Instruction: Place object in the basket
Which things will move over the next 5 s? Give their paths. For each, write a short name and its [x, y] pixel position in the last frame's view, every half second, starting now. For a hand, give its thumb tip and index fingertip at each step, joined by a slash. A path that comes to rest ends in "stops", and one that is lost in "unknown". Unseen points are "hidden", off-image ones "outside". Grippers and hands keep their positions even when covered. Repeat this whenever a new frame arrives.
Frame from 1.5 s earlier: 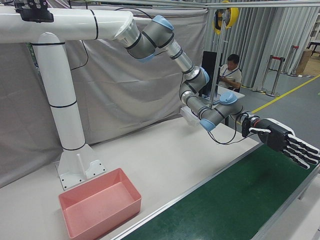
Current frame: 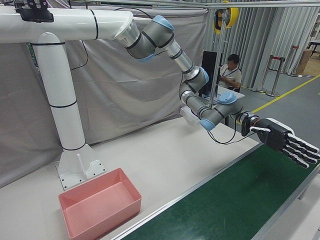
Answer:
five-fingered robot hand: [250, 128]/[307, 166] [250, 126]/[307, 165] [249, 125]/[305, 164] [248, 125]/[301, 164] [248, 125]/[298, 164] [247, 125]/[295, 164] [245, 124]/[294, 164] stops

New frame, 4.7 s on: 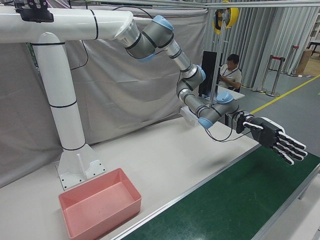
five-fingered robot hand: [244, 124]/[293, 164] [244, 123]/[293, 163] [244, 122]/[293, 162] [243, 122]/[292, 162] [244, 124]/[292, 164] [247, 126]/[296, 166] stops

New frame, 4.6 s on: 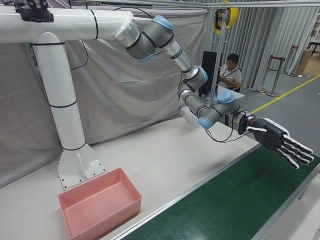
plastic bottle with yellow cap: hidden hidden hidden [142, 239] [150, 237] [157, 235] [164, 234] [171, 232] [177, 229] [183, 226] [188, 223]
five-fingered robot hand: [247, 128]/[298, 167] [247, 128]/[298, 167] [247, 128]/[298, 167] [247, 128]/[298, 167] [247, 128]/[298, 167] [247, 128]/[297, 168] [247, 128]/[297, 168] [247, 128]/[297, 168] [239, 137]/[290, 180] [230, 146]/[282, 192] [222, 152]/[275, 201]

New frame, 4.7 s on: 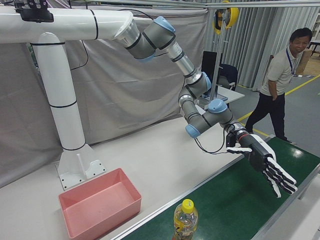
plastic bottle with yellow cap: [185, 225] [190, 222] [195, 219] [200, 215] [205, 212] [210, 208] [215, 205] [208, 200] [187, 192] [167, 184] [144, 182]
five-fingered robot hand: [227, 149]/[279, 196] [220, 154]/[273, 204] [212, 159]/[267, 212] [208, 164]/[262, 218] [205, 170]/[259, 225] [201, 175]/[256, 231] [195, 180]/[247, 236] [184, 181]/[227, 232] [168, 177]/[196, 217] [153, 173]/[166, 202] [133, 168]/[137, 195]

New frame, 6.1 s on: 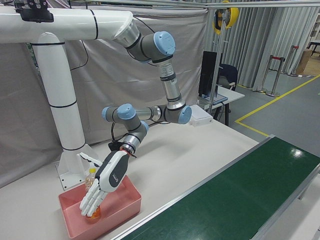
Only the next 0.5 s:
plastic bottle with yellow cap: [93, 196] [103, 197]

